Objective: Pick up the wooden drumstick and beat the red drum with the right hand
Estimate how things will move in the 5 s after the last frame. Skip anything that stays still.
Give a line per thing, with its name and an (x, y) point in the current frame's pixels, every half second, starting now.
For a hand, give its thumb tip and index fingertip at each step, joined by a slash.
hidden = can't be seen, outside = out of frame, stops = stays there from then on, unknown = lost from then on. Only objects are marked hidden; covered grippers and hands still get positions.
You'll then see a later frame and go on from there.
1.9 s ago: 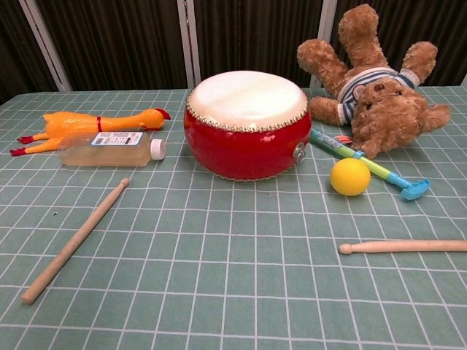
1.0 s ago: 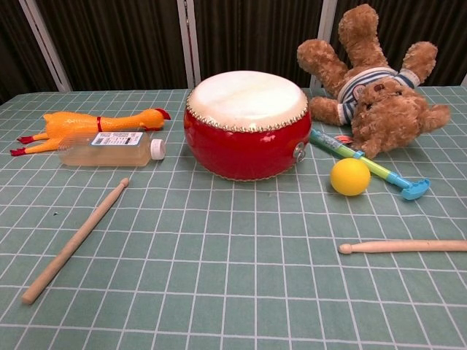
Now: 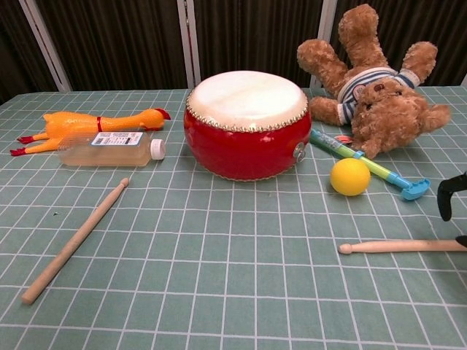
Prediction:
wooden drumstick: (413, 246) (413, 246) (413, 246) (413, 246) (403, 223) (407, 131) (396, 58) (349, 47) (324, 48) (312, 83) (305, 51)
right robot hand: (457, 238)/(447, 219) (451, 247)/(441, 227) (450, 249)/(442, 235) (448, 252)/(442, 240) (440, 227)/(432, 215) (456, 147)/(453, 133) (432, 72)/(430, 59) (374, 59)/(372, 44) (345, 61)/(346, 45) (332, 93)/(329, 78) (325, 67)/(326, 50)

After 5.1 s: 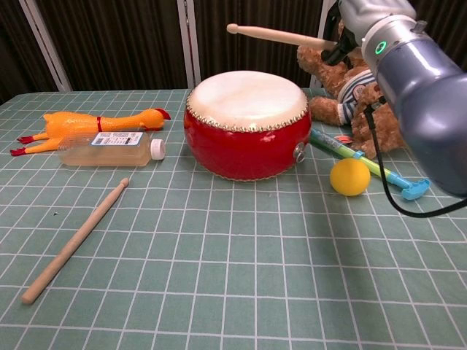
wooden drumstick: (304, 41) (325, 5) (315, 45) (299, 72) (318, 69) (388, 123) (418, 179) (416, 214) (412, 235) (412, 245) (412, 246)
right robot hand: (324, 58)/(326, 41) (341, 28)/(349, 12) (335, 64)/(337, 48) (322, 80)/(316, 64) (314, 53)/(309, 36) outside outside outside (466, 216)/(453, 200) (466, 190)/(443, 170) outside

